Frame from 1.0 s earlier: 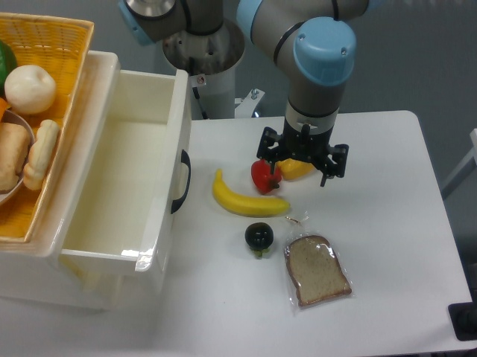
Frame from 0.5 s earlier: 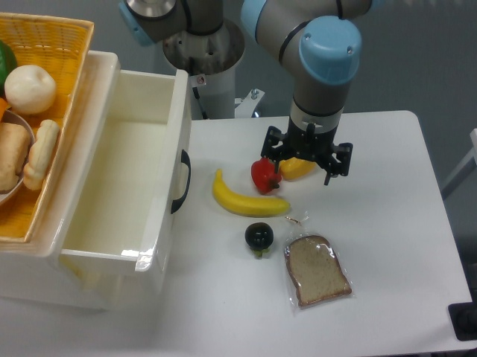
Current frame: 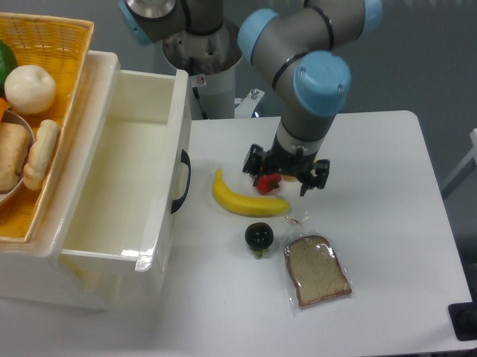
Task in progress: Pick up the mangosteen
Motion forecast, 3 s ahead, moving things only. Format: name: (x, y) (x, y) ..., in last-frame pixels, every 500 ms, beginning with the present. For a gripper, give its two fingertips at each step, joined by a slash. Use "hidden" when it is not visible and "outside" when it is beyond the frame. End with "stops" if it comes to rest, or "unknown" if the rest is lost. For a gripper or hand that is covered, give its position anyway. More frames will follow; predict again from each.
gripper: (301, 190)/(258, 180) (283, 214)/(242, 213) (280, 226)/(240, 225) (281, 235)/(243, 235) (278, 235)/(240, 234) (274, 236)/(244, 235) (269, 236)/(250, 235)

